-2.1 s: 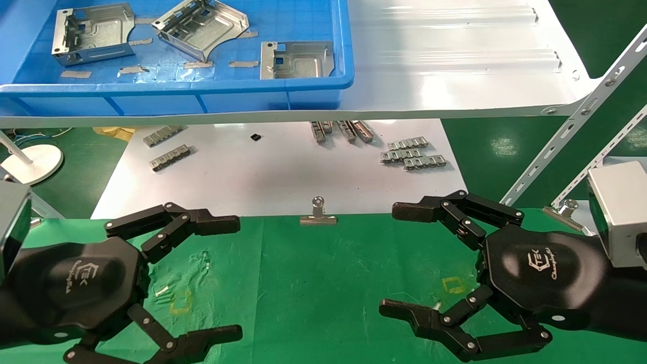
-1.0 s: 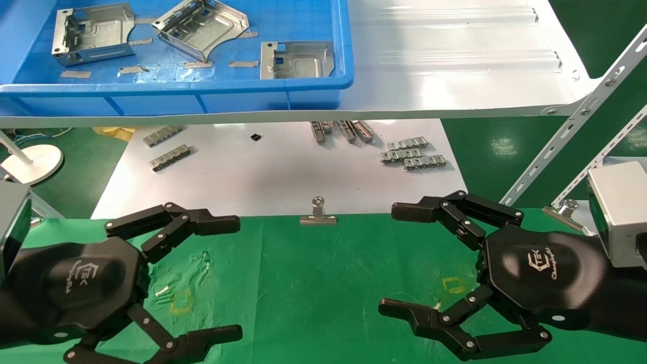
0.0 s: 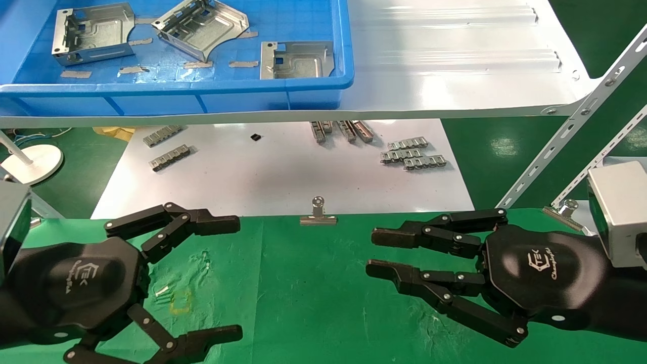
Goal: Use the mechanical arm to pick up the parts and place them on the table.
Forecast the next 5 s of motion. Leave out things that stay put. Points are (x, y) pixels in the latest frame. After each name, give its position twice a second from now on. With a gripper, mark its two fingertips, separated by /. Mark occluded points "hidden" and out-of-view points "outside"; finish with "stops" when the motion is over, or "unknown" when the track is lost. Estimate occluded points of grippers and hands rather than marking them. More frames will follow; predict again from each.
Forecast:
silver sheet-metal bracket: (201, 27) (201, 27) (201, 27) (201, 27) (199, 21) (202, 28) (202, 28) (207, 25) (204, 10) (198, 8) (209, 104)
robot's left gripper: (239, 319)/(236, 229) (239, 319)/(236, 229) (239, 258)/(230, 177) (237, 19)/outside (217, 17)/outside (205, 10)/outside (198, 12)/(177, 0) (191, 4)/(183, 0) outside outside (187, 56)/(183, 46)
robot's right gripper: (372, 272)/(375, 233) (370, 256)/(371, 246) (370, 254)/(371, 249) (370, 254)/(371, 249) (370, 254)/(371, 249) (370, 254)/(371, 249) (370, 254)/(371, 249) (370, 255)/(371, 248) (371, 265)/(373, 239) (377, 288)/(382, 221) (385, 305)/(391, 211)

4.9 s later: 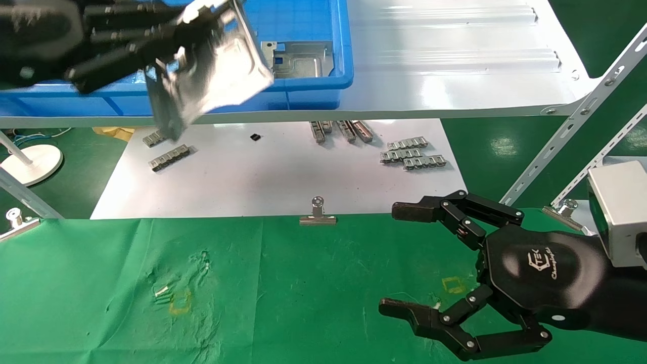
silver sheet-metal bracket: (209, 69) (208, 244) (183, 288) (166, 295) (174, 296) stops
robot's left gripper: (184, 19)/(180, 10) (206, 206)/(205, 197) (182, 253)/(181, 246) (174, 268)/(174, 260) (178, 260)/(177, 243) (175, 264)/(167, 230) (183, 264)/(173, 218) (201, 258)/(190, 207) (217, 262)/(207, 203) (232, 290)/(226, 215) (240, 330)/(239, 235)

